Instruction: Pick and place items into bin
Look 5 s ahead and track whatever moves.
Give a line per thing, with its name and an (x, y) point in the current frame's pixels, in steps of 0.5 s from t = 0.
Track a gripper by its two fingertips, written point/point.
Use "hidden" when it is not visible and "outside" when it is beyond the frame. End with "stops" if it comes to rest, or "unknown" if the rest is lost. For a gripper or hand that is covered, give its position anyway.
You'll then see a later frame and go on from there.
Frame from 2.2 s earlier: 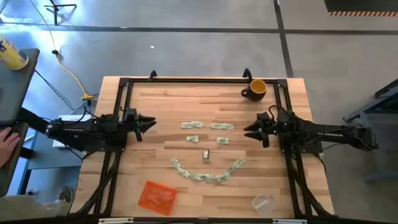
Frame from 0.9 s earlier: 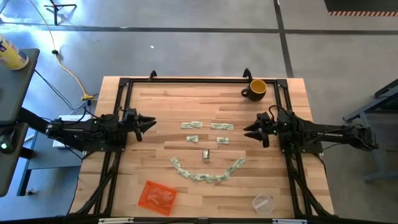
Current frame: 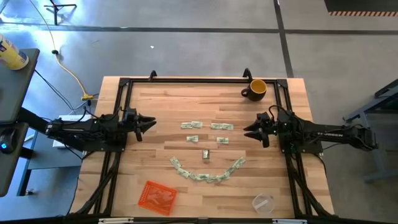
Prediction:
green candy packet 1: (239, 163) (239, 163) (239, 163) (239, 163) (239, 163) (239, 163) hidden hidden hidden hidden (232, 158)
robot's right gripper: (244, 135)/(243, 130) (244, 135)/(243, 130) (244, 135)/(243, 130) (243, 120)/(244, 116) (248, 114)/(246, 112) (251, 145)/(252, 139) (248, 163)/(244, 153) (244, 168)/(240, 157) (242, 166)/(240, 159) (240, 160)/(240, 160) (231, 157)/(231, 156)

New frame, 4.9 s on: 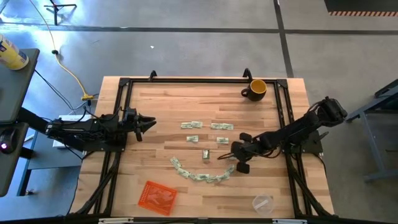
green candy packet 1: (233, 158) (225, 155) (210, 148) (194, 145) (184, 140) (181, 131) (182, 131) (182, 133) (183, 133) hidden hidden
robot's left gripper: (155, 119)/(157, 123) (155, 119)/(157, 123) (156, 120)/(156, 122) (157, 128)/(155, 131) (160, 135)/(159, 138) (168, 134)/(169, 135) (178, 133)/(181, 135) (179, 134)/(182, 137) (180, 135)/(181, 136) (180, 134)/(181, 134) (180, 137)/(180, 137)
robot's right gripper: (234, 156)/(234, 156) (224, 158)/(224, 158) (214, 149)/(214, 149) (192, 144)/(192, 144) (186, 136)/(186, 136) (183, 130)/(183, 130) (183, 135)/(183, 135) (183, 134)/(183, 134) (183, 134)/(183, 134) (182, 135)/(182, 135) (186, 142)/(188, 133)

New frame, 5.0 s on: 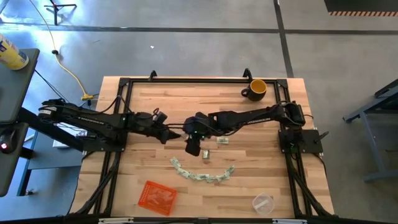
green candy packet 1: hidden (162, 170) (154, 195) (163, 204) stops
green candy packet 2: (176, 163) (176, 163) (176, 163) (176, 163) hidden hidden hidden hidden hidden (160, 197) (162, 198)
robot's left gripper: (180, 137)/(180, 137) (157, 171)/(156, 173) (151, 198)/(151, 201) (151, 188)/(150, 197) (171, 158)/(168, 166) (175, 155)/(169, 163) (179, 158)/(173, 166) (174, 160)/(174, 161) (160, 174)/(160, 175) (156, 196)/(155, 199) (156, 177)/(152, 188)
robot's right gripper: (186, 142)/(188, 133) (203, 144)/(205, 133) (208, 152)/(208, 141) (211, 158)/(211, 147) (226, 161)/(228, 150) (234, 165)/(238, 154) (237, 169)/(242, 160) (237, 170)/(242, 161) (233, 170)/(238, 160) (231, 170)/(235, 160) (230, 169)/(234, 159)

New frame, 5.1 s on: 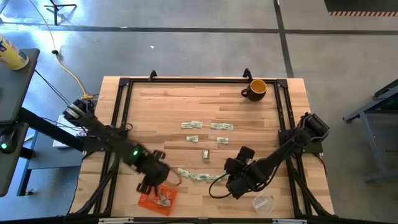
green candy packet 3: (183, 172) hidden hidden hidden hidden hidden hidden (153, 202) stops
robot's left gripper: (161, 172)/(157, 182) (183, 164)/(178, 173) (184, 167)/(181, 175) (182, 170)/(182, 171) (170, 166)/(169, 167) (152, 197)/(151, 200) (152, 195)/(150, 199) (157, 164)/(153, 176) (183, 123)/(182, 132) (185, 122)/(184, 129) (187, 122)/(187, 129)
robot's right gripper: (230, 169)/(234, 159) (234, 174)/(240, 165) (237, 174)/(242, 164) (238, 174)/(243, 164) (236, 171)/(241, 161) (228, 166)/(231, 156) (229, 170)/(232, 160) (232, 168)/(236, 160) (243, 172)/(248, 164) (241, 162)/(247, 155) (241, 163)/(247, 156)

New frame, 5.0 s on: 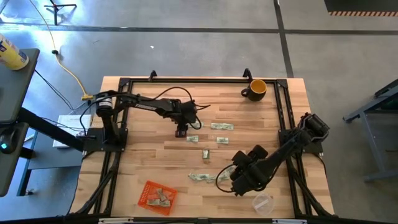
green candy packet 4: (187, 125) (187, 125) hidden hidden hidden (158, 192) stops
robot's left gripper: (187, 121)/(187, 129) (185, 127)/(185, 128) (169, 152)/(168, 153) (156, 191)/(155, 195) (160, 180)/(158, 187) (166, 158)/(166, 164) (162, 154)/(162, 161) (162, 152)/(162, 159) (161, 152)/(161, 159) (165, 149)/(165, 156) (189, 144)/(187, 151)
robot's right gripper: (241, 163)/(247, 156) (242, 161)/(248, 154) (243, 165)/(248, 157) (240, 169)/(245, 161) (242, 171)/(246, 163) (233, 173)/(233, 164) (231, 171)/(230, 163) (229, 172)/(228, 165) (229, 170)/(229, 167) (222, 161)/(222, 161) (203, 153)/(203, 153)

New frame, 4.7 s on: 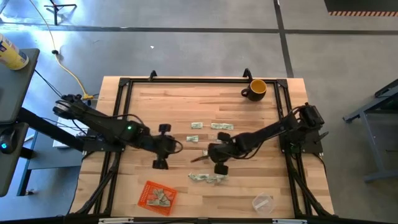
green candy packet 5: hidden hidden hidden (215, 141) (213, 144) (213, 145) (213, 146) (212, 146) (207, 145) (188, 149) (160, 185)
robot's left gripper: (176, 145)/(175, 152) (193, 143)/(191, 150) (195, 134)/(193, 139) (200, 142)/(198, 146) (207, 147)/(204, 152) (209, 144)/(207, 149) (211, 144)/(209, 147) (211, 144)/(210, 145) (210, 144)/(210, 145) (190, 146)/(190, 147) (153, 190)/(153, 191)
robot's right gripper: (213, 155)/(213, 155) (205, 154)/(205, 154) (208, 146)/(208, 146) (213, 139)/(213, 139) (212, 146)/(212, 146) (212, 148)/(212, 147) (211, 148)/(211, 147) (211, 147)/(211, 146) (211, 151)/(211, 142) (221, 151)/(223, 140) (223, 152)/(225, 142)

